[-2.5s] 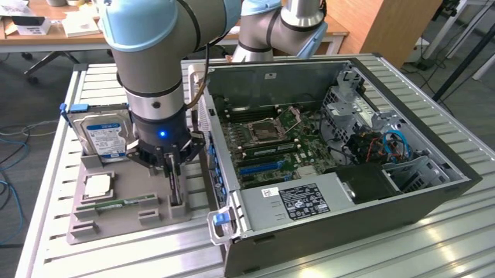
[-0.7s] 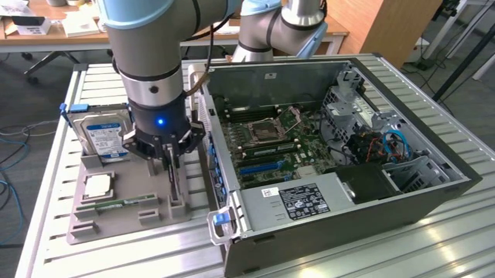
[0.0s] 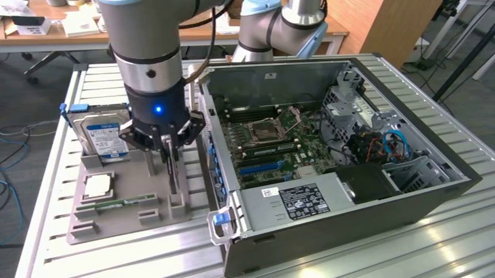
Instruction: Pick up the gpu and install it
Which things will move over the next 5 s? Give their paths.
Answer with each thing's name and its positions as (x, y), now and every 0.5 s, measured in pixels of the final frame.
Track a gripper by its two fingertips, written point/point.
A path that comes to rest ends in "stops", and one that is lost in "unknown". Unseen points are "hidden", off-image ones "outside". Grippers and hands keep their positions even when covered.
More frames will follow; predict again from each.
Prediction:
black graphics card: (170, 162) (169, 154) (167, 144) (166, 135) (164, 125) (163, 115) (162, 104) (160, 94) (159, 85) (159, 81) (160, 80)
gripper: (176, 158)/(167, 160) (175, 150)/(165, 152) (173, 142)/(164, 144) (172, 133)/(162, 134) (171, 123)/(160, 125) (169, 113)/(158, 115) (167, 103)/(156, 105) (166, 94)/(154, 96) (165, 87)/(153, 89) stops

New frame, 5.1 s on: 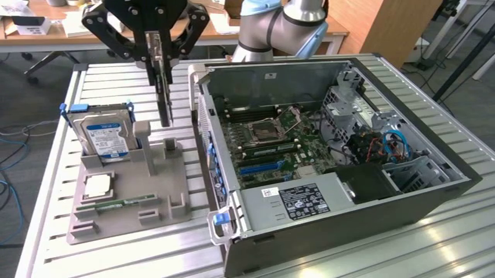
black graphics card: (161, 80) (171, 79) (185, 78) (199, 78) (213, 78) (226, 77) (239, 77) (252, 75) (265, 74) (278, 73) (289, 73)
gripper: (167, 84)/(155, 85) (178, 83)/(166, 84) (191, 82)/(180, 83) (203, 81)/(192, 82) (216, 80)/(205, 81) (228, 79)/(218, 80) (240, 78)/(230, 79) (253, 77)/(243, 78) (265, 75)/(255, 77) (278, 74)/(268, 75) (291, 73)/(281, 74)

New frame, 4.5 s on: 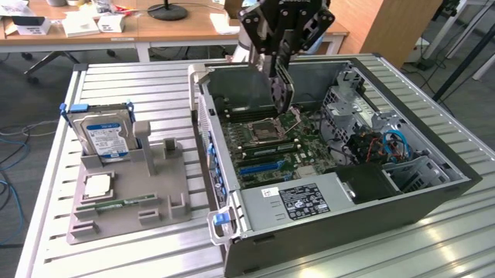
black graphics card: (278, 73) (289, 73) (299, 72) (306, 72) (313, 72) (317, 72) stops
gripper: (278, 74)/(268, 75) (291, 73)/(281, 74) (302, 72)/(293, 73) (313, 72)/(304, 72) (317, 71)/(308, 72) (321, 71)/(312, 72) stops

